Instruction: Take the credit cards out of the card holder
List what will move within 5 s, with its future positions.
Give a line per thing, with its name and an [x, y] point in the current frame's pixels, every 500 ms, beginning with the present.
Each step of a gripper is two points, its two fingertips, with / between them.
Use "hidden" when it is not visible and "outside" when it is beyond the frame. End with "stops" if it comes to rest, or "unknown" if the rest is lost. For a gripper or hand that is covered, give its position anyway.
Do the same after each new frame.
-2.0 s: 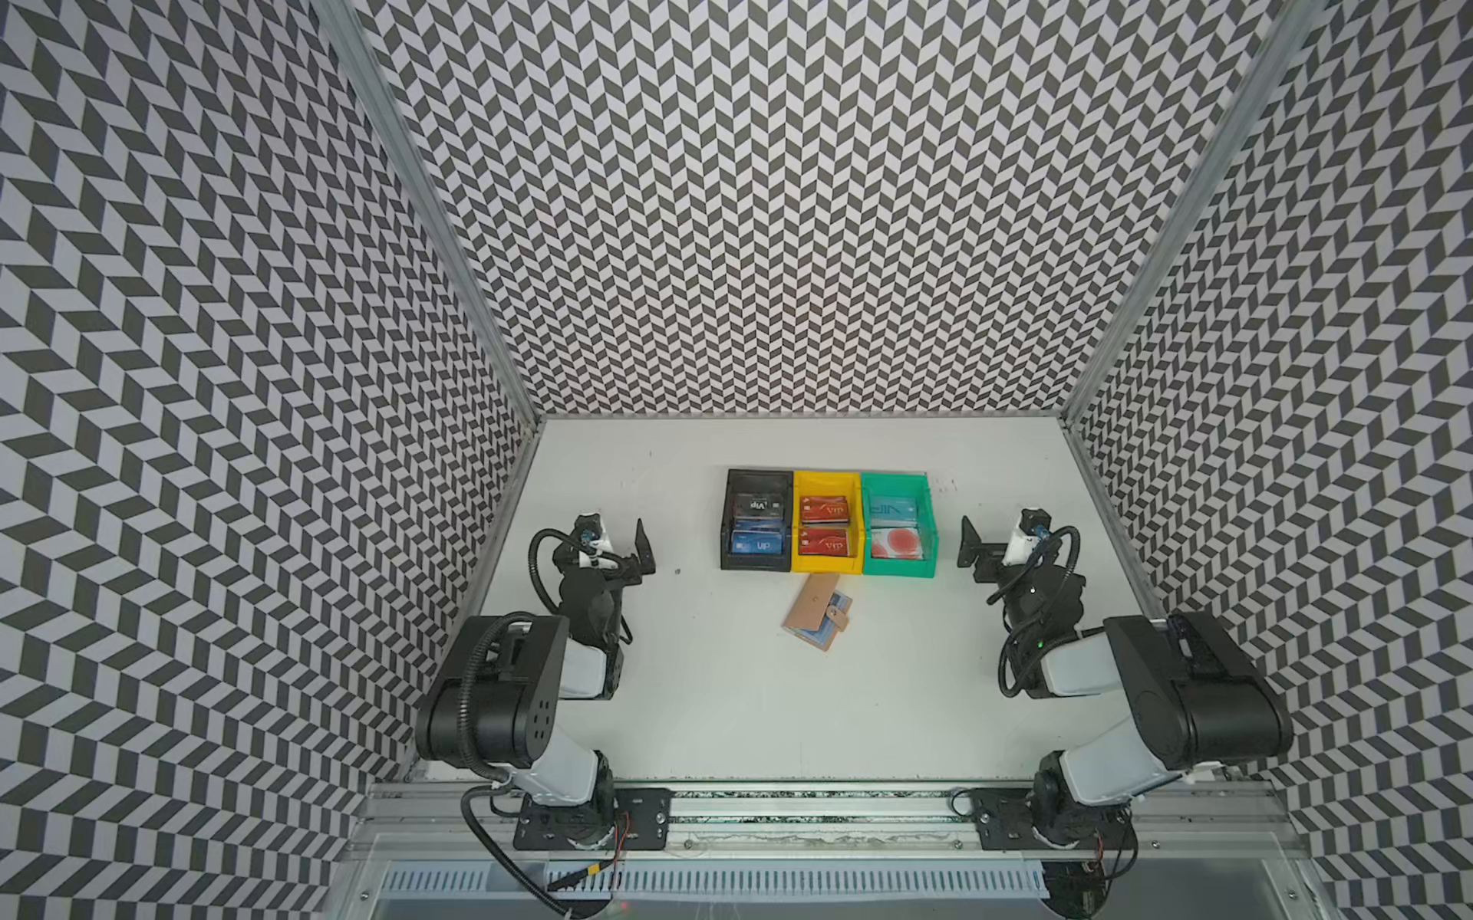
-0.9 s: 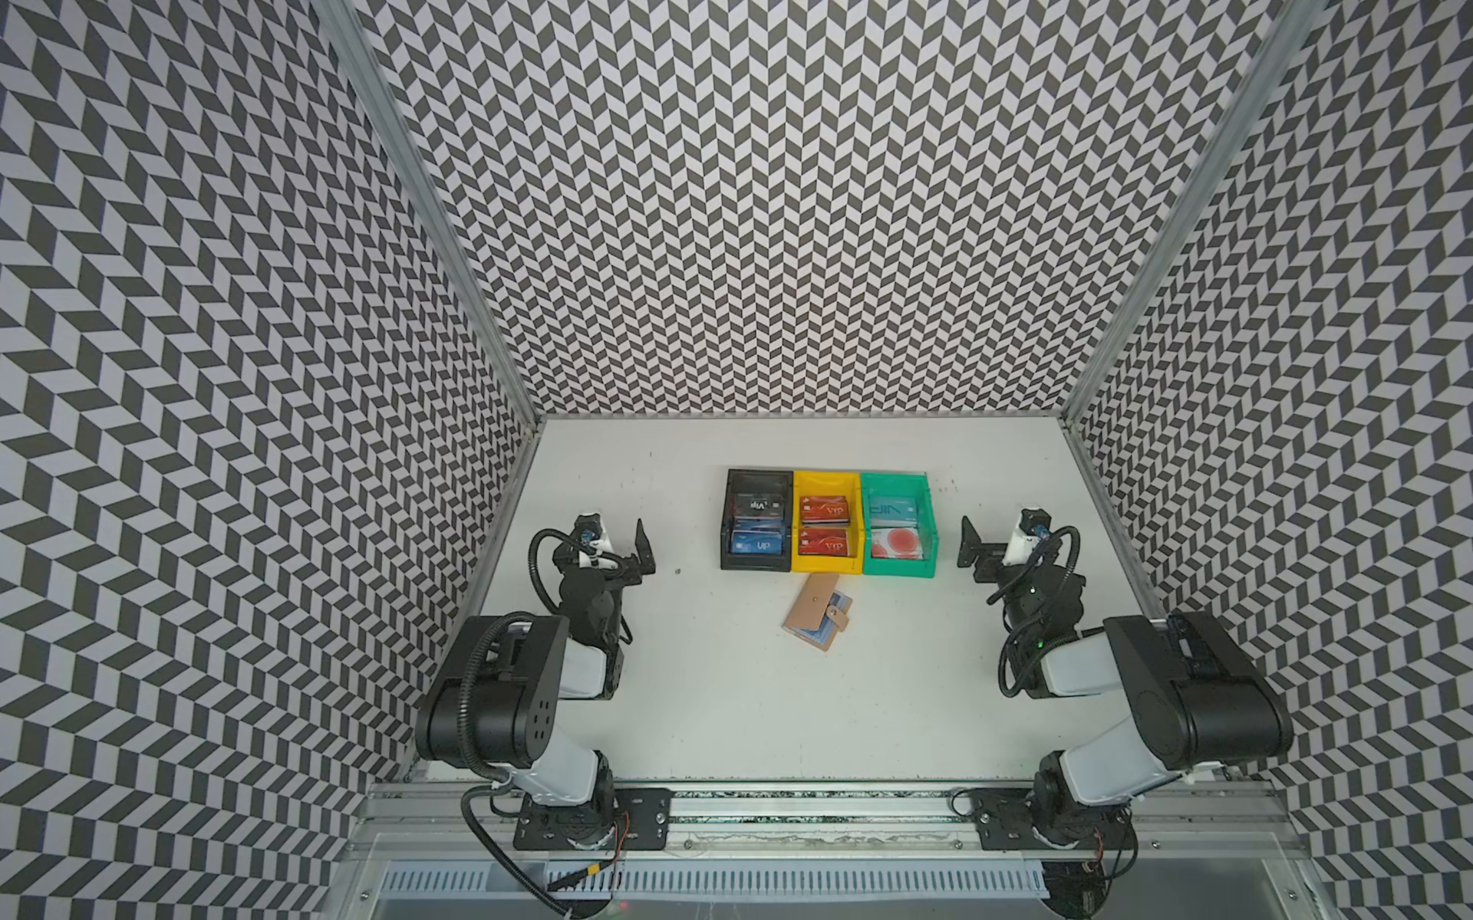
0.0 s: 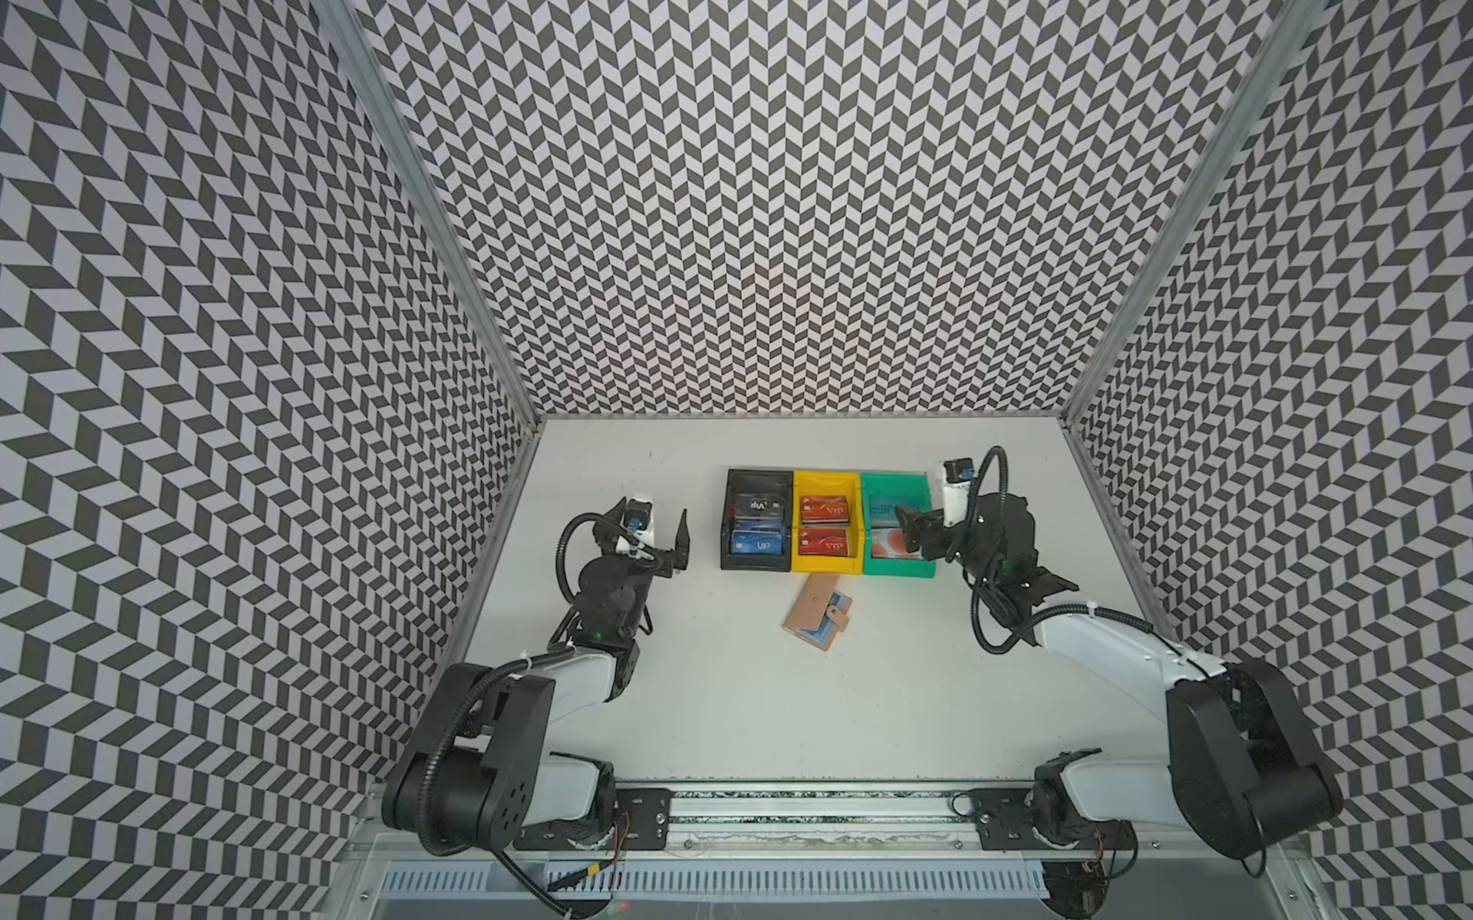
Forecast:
tan card holder: [817, 612] [817, 612] [817, 612] [817, 612] [814, 612] [800, 616] [785, 626] stops
blue credit card: [822, 614] [822, 614] [822, 614] [822, 614] [822, 614] hidden [787, 628] stops
robot's left gripper: [628, 500]/[683, 511] [687, 515]/[734, 527] [709, 564]/[746, 567] [718, 583]/[752, 581] [719, 586]/[752, 582] [707, 592]/[736, 583] [713, 602]/[740, 592] [714, 603]/[738, 594] [715, 607]/[734, 599] [706, 599]/[724, 592] [685, 595]/[702, 586]
robot's right gripper: [897, 508]/[942, 498] [840, 573]/[868, 566] [822, 604]/[846, 603] [809, 591]/[829, 591] [812, 601]/[817, 602] [786, 613]/[789, 612] [776, 625]/[789, 619] [788, 599]/[801, 592] [795, 611]/[806, 607] [764, 622]/[773, 616] [739, 637]/[746, 631]

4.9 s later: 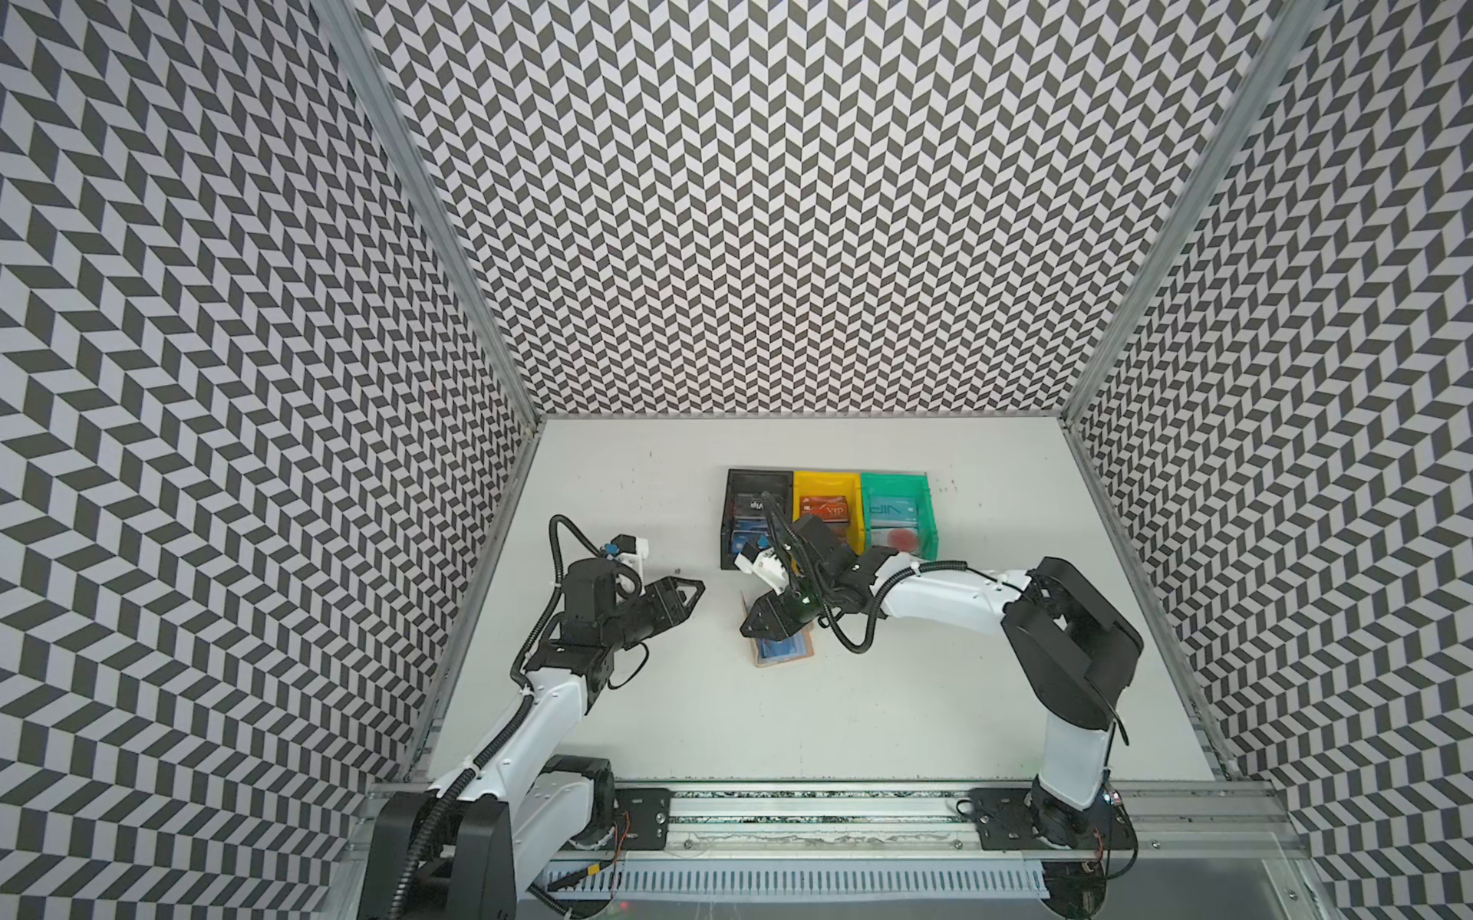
robot's left gripper: [686, 594]/[703, 585] [686, 596]/[702, 587] [688, 599]/[704, 589] [694, 603]/[707, 595] [702, 614]/[712, 606] [714, 634]/[723, 624] [721, 639]/[729, 630] [727, 639]/[733, 630] [727, 639]/[733, 630] [727, 639]/[734, 630] [741, 640]/[746, 633]
robot's right gripper: [742, 633]/[750, 627] [732, 644]/[744, 635] [737, 657]/[748, 650] [738, 662]/[745, 657] [741, 668]/[746, 665] [746, 668]/[751, 665] [748, 666]/[752, 663] [756, 654]/[761, 650] [775, 608]/[781, 605] stops

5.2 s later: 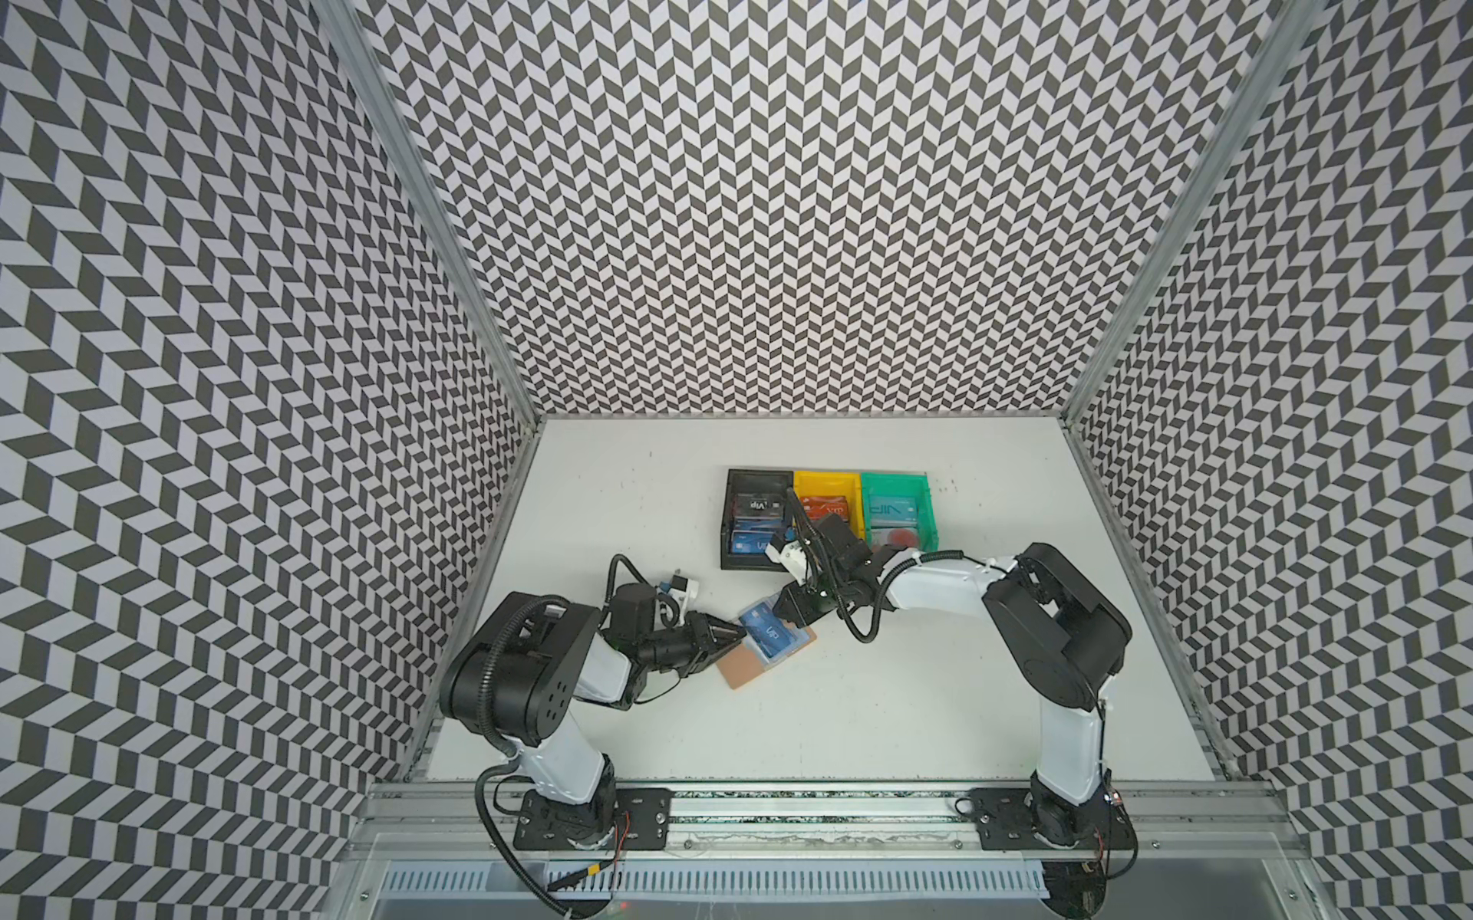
robot's left gripper: [741, 640]/[746, 633] [747, 637]/[751, 633] [749, 634]/[751, 632] [750, 633]/[751, 632] [749, 633]/[749, 633] [739, 632]/[739, 632] [720, 632]/[720, 632] [712, 631]/[713, 631] [722, 633]/[730, 626] [729, 639]/[737, 632] [733, 636]/[741, 630]

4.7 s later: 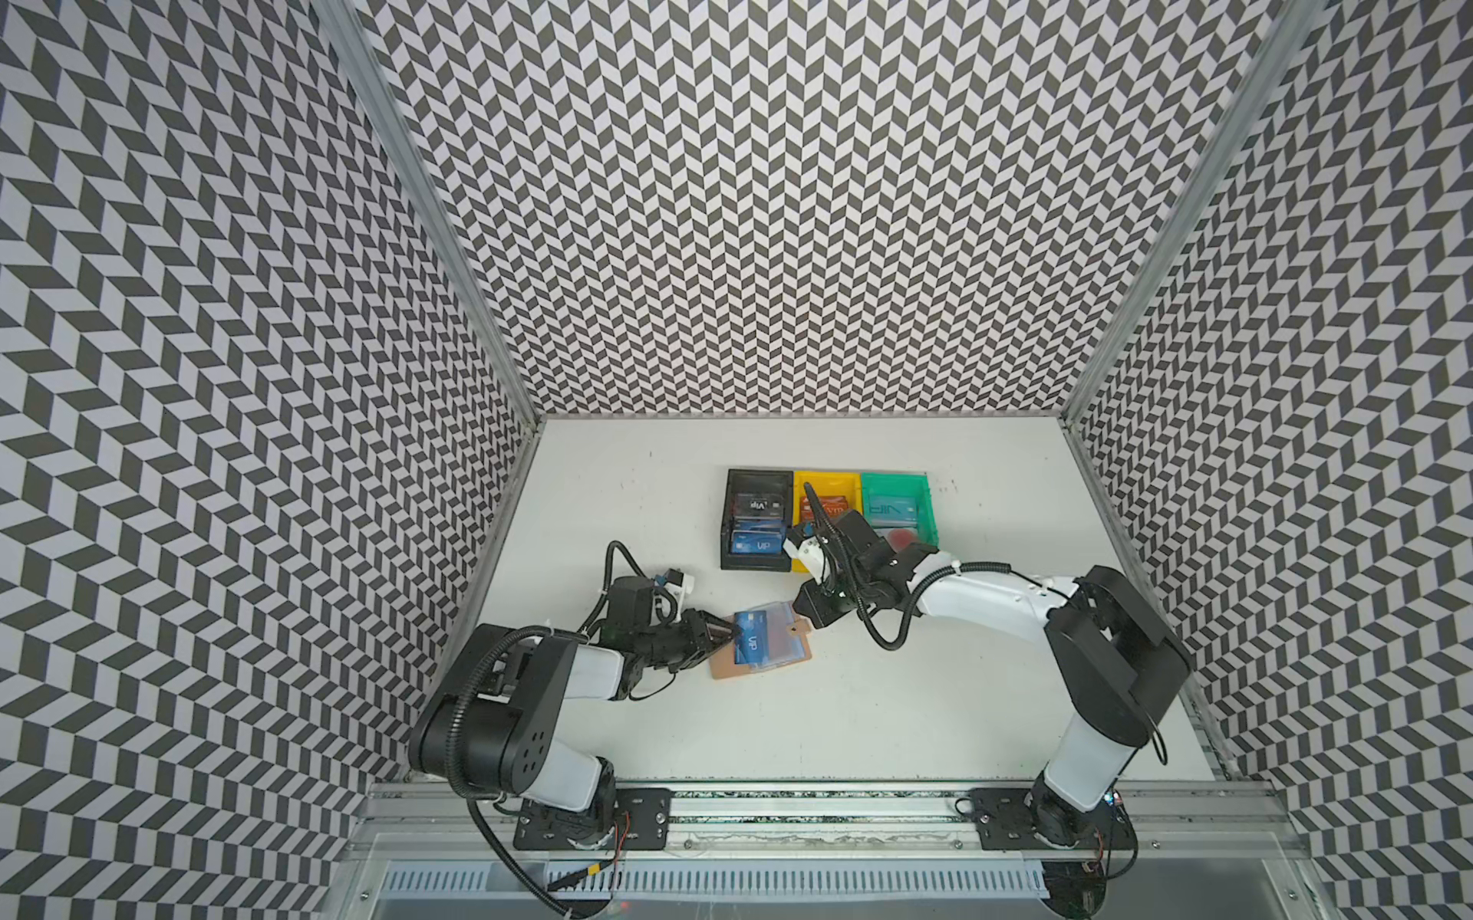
blue credit card: [750, 637] [753, 637] [754, 637] [755, 637] [734, 636] [729, 623] [737, 605] [746, 598] [750, 596] [752, 598] [757, 582]
robot's left gripper: [730, 638]/[739, 631] [734, 636]/[742, 630] [737, 636]/[744, 631] [744, 636]/[744, 635] [723, 635]/[723, 634] [717, 622]/[718, 622] [726, 602]/[726, 602] [737, 594]/[737, 594] [740, 593]/[740, 593] [737, 602]/[741, 598] [727, 605]/[732, 600]
robot's right gripper: [794, 610]/[798, 607] [778, 631]/[782, 629] [773, 634]/[776, 632] [771, 633]/[775, 631] [771, 634]/[774, 632] [769, 633]/[776, 629] [765, 605]/[776, 599] stops

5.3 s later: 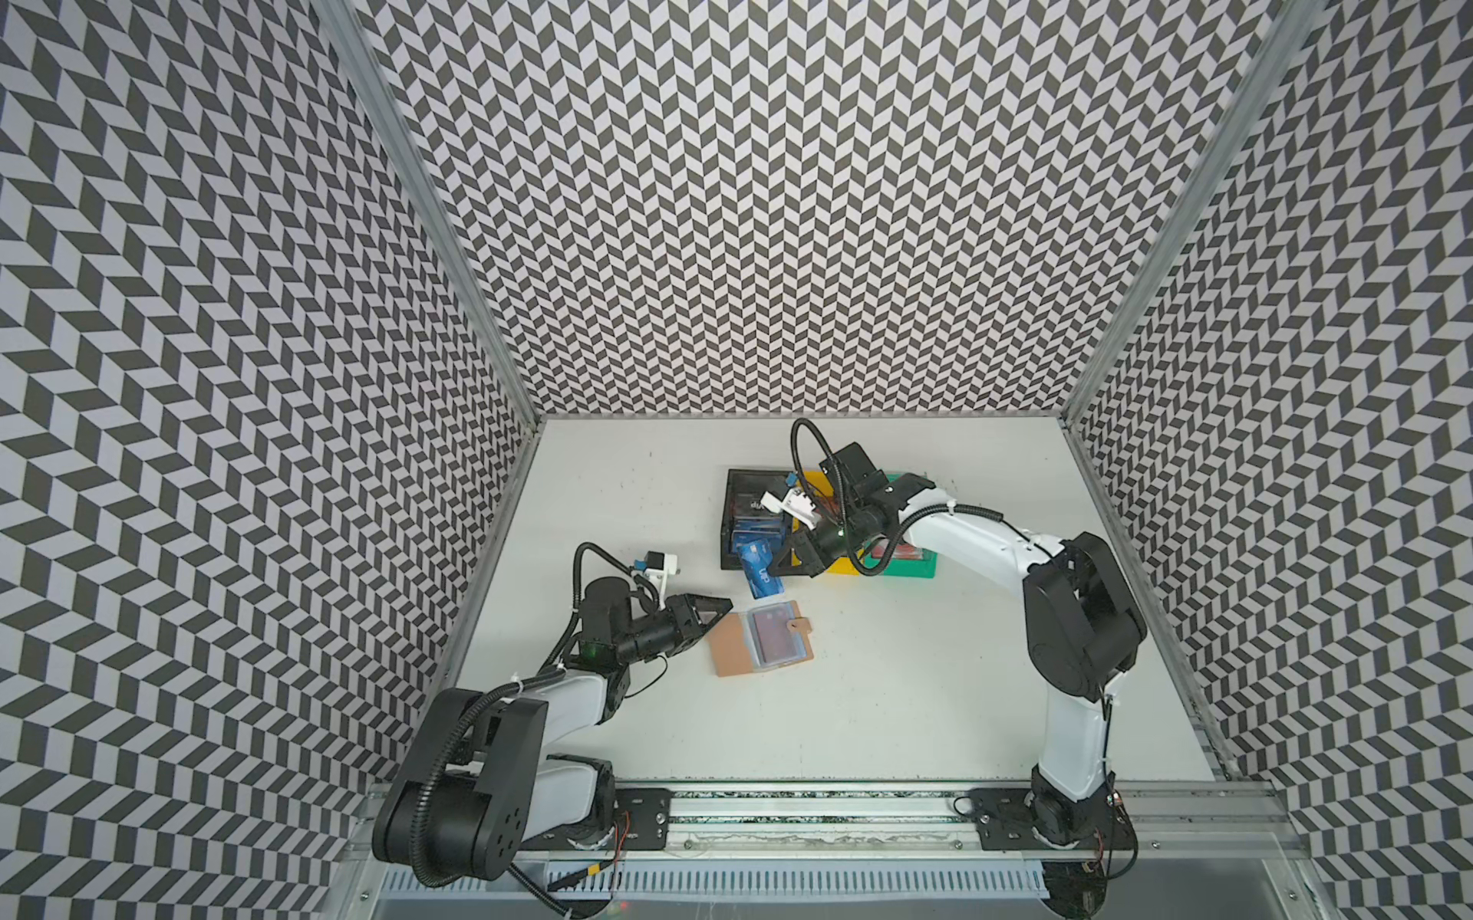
blue credit card: [759, 570] [768, 553] [767, 518] [762, 522] [755, 542] stops
robot's right gripper: [770, 570]/[771, 570] [778, 553]/[779, 552] [777, 521]/[777, 519] [779, 523]/[779, 521] [766, 545]/[766, 543] [766, 534]/[766, 532] [766, 540]/[766, 538] [767, 543]/[766, 542] [767, 544]/[767, 543] [770, 547]/[770, 540] [768, 541]/[768, 530]

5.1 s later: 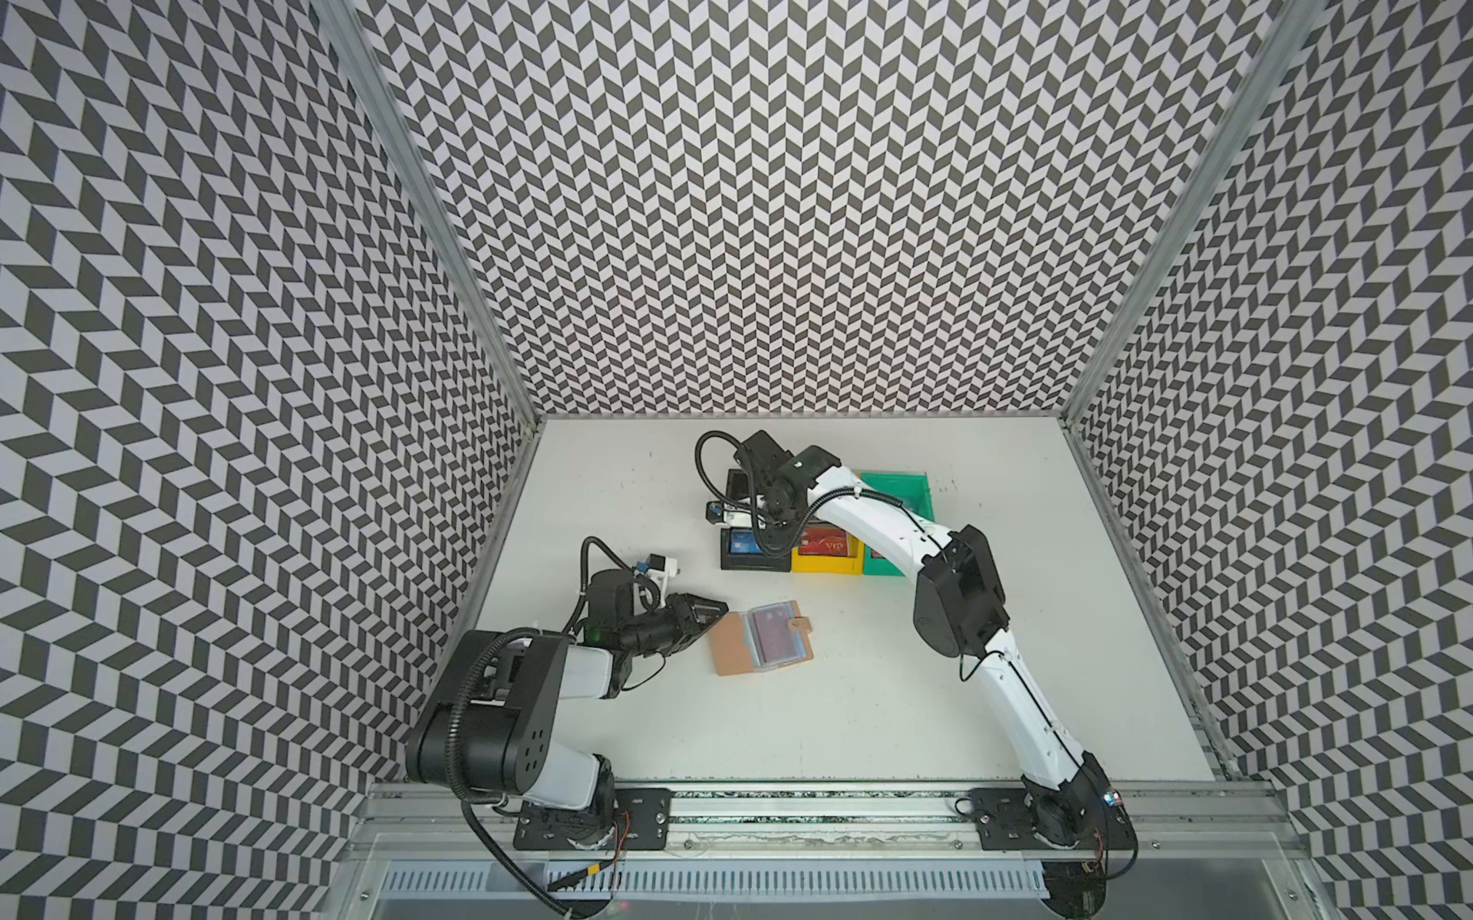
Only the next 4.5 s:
robot's right gripper: [769, 535]/[769, 522] [779, 525]/[783, 511] [795, 609]/[798, 605] [784, 624]/[786, 622] [792, 617]/[793, 617] [790, 621]/[791, 620] stops

